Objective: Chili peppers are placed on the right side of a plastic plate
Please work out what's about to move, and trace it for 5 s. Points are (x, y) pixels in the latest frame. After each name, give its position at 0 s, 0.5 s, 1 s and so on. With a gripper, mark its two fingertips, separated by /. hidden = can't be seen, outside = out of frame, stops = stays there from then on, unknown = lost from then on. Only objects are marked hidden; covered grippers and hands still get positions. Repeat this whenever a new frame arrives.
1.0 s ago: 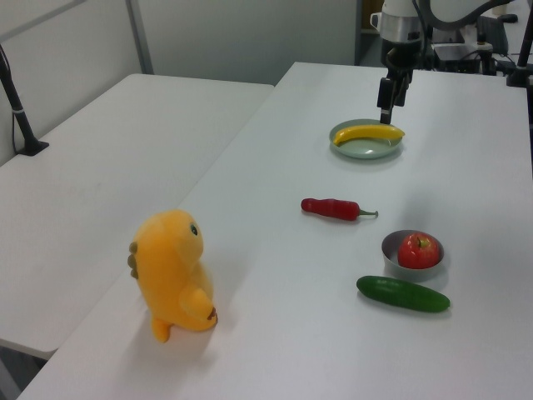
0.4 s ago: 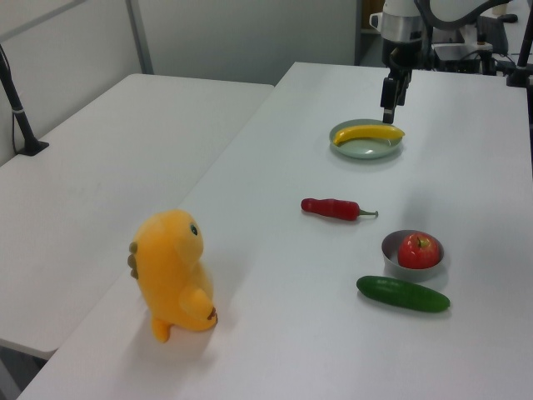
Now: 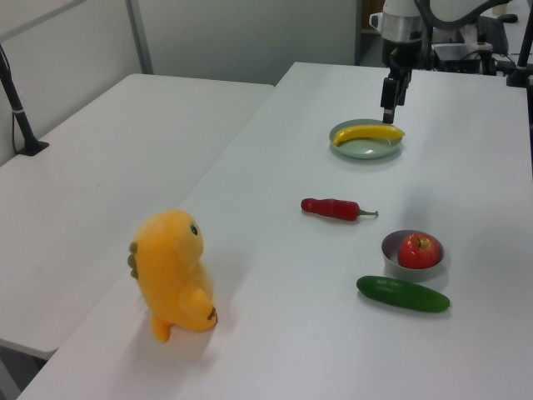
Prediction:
red chili pepper: (335, 209) (335, 209) (335, 209) (335, 209) (335, 209) (335, 209) (336, 206) (337, 203) (334, 192) (333, 162) (344, 134)
gripper: (399, 106)/(389, 123) (399, 108)/(389, 125) (374, 129)/(364, 146) (361, 150)/(348, 167) (352, 178)/(341, 199) (346, 192)/(334, 214) (342, 204)/(337, 216) (342, 205)/(337, 215) (338, 197)/(333, 207) (337, 163)/(331, 172) (347, 136)/(342, 145)

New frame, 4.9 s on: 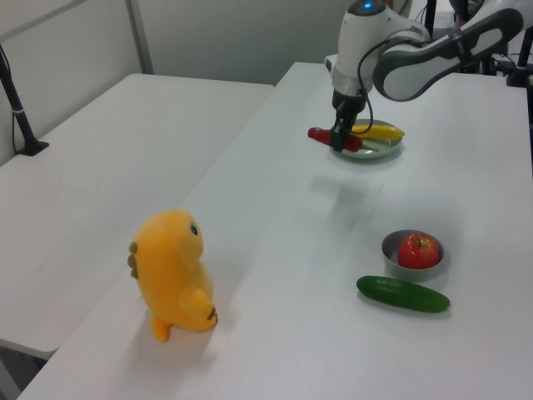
red chili pepper: (339, 140) (365, 108) (381, 103) (388, 102) (381, 110) (381, 118) stops
gripper: (344, 142)/(339, 151) (368, 111)/(364, 120) (391, 97)/(387, 105) (387, 109)/(383, 116) (384, 107)/(379, 116) (387, 99)/(377, 117) (388, 83)/(373, 97) (389, 81)/(370, 91) (385, 106)/(368, 121) (386, 113)/(373, 130) (389, 106)/(374, 123)

